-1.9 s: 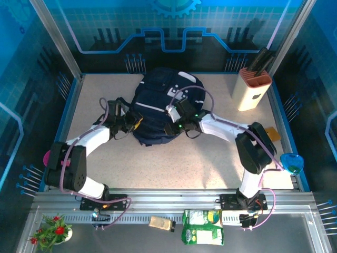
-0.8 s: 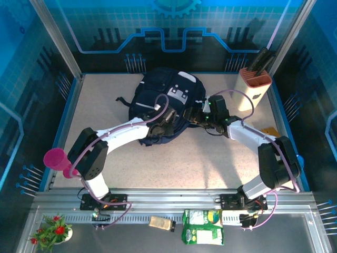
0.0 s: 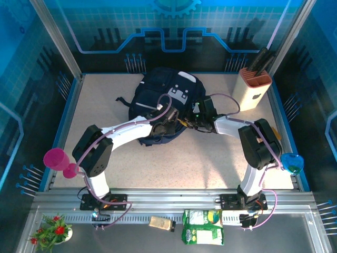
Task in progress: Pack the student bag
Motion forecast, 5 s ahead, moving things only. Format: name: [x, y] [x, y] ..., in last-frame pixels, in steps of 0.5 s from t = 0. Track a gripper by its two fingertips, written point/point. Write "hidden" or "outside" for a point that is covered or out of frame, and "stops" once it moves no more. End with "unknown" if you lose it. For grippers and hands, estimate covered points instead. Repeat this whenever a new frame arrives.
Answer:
navy blue backpack: [166, 105] [166, 105] [171, 107] [178, 109] [180, 109] [181, 110] [181, 110] [180, 109] stops
robot's left gripper: [168, 129]/[168, 129] [158, 126]/[159, 126] [146, 122]/[147, 122] [160, 127]/[160, 127] [182, 134]/[182, 134] [180, 134]/[180, 134] [170, 128]/[170, 128] [158, 120]/[165, 121] [133, 114]/[151, 113] stops
robot's right gripper: [177, 118]/[180, 121] [178, 118]/[179, 119] [192, 114]/[192, 114] [204, 109]/[209, 114] [205, 118]/[208, 125] [201, 119]/[203, 123] [202, 119]/[203, 120] [196, 114]/[203, 119] [223, 112]/[239, 121] [244, 125]/[258, 136] [250, 121]/[265, 132]

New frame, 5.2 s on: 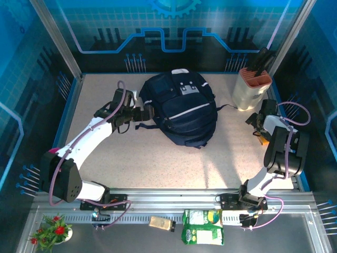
mustard yellow wallet: [266, 137] [249, 136] [234, 136] [226, 137] [225, 138] [225, 137] [225, 133] [227, 127] [226, 124] [212, 120] [205, 119]
robot's left gripper: [132, 113]/[150, 112] [135, 115]/[152, 114] [143, 118]/[159, 116] [156, 121]/[172, 121] [160, 119]/[176, 120] [166, 116]/[182, 118] [182, 117]/[193, 124] [187, 116]/[195, 125] [189, 117]/[191, 120] [190, 113]/[192, 114] [190, 109]/[191, 109]
robot's right gripper: [252, 123]/[267, 135] [247, 122]/[260, 134] [215, 126]/[228, 136] [222, 128]/[232, 138] [227, 141]/[232, 146] [228, 141]/[229, 142] [231, 130]/[231, 131] [230, 129]/[231, 130] [229, 128]/[230, 129] [217, 123]/[218, 124] [209, 121]/[210, 122]

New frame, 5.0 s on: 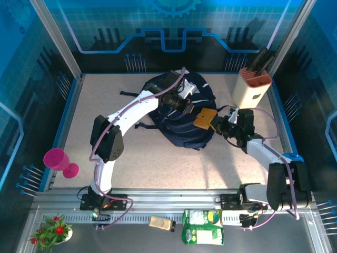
mustard yellow wallet: [205, 119] [198, 113] [191, 108] hidden hidden hidden hidden hidden hidden hidden hidden
robot's left gripper: [190, 109]/[191, 109] [190, 105]/[191, 105] [187, 100]/[188, 101] [176, 103]/[185, 105] [154, 109]/[163, 106] [161, 109]/[165, 107] [163, 109]/[163, 109] [175, 111]/[175, 111] stops
robot's right gripper: [209, 122]/[210, 123] [195, 111]/[196, 112] [187, 103]/[189, 108] [209, 118]/[214, 128] [215, 111]/[226, 121] [199, 115]/[211, 123] [184, 120]/[196, 124] [174, 126]/[183, 128] [177, 124]/[184, 126] [180, 123]/[184, 124] [190, 129]/[192, 130]

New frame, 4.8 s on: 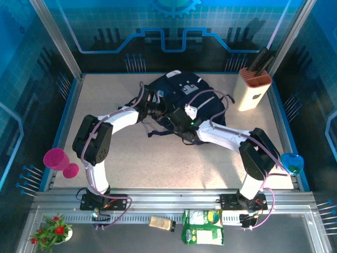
navy blue backpack: [186, 107] [186, 107] [185, 107] [185, 107] [179, 107] [172, 107] [169, 108] stops
robot's left gripper: [175, 111]/[175, 110] [175, 111]/[175, 111] [173, 110]/[173, 110] [172, 109]/[172, 109] [152, 106]/[156, 102] [145, 118]/[150, 111] [149, 116]/[151, 113] [151, 115]/[151, 114] [148, 114]/[148, 114] [146, 112]/[146, 112] [146, 112]/[146, 112]
robot's right gripper: [183, 125]/[185, 126] [197, 129]/[201, 130] [193, 130]/[198, 130] [205, 123]/[206, 123] [190, 120]/[190, 120] [167, 120]/[167, 120] [164, 121]/[164, 121] [174, 122]/[174, 122] [193, 122]/[193, 122] [195, 115]/[197, 114] [195, 111]/[199, 109]

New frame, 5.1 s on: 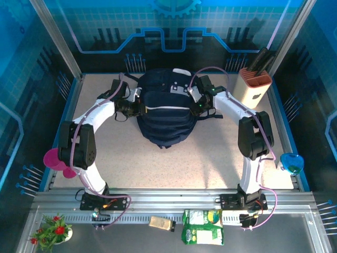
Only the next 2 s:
robot's left gripper: [145, 112]/[146, 112] [121, 106]/[133, 104] [96, 121]/[114, 114] [101, 122]/[119, 118] [109, 120]/[126, 119]
robot's right gripper: [194, 111]/[199, 108] [208, 105]/[227, 101] [228, 114]/[249, 116] [232, 124]/[252, 127] [221, 120]/[240, 120]

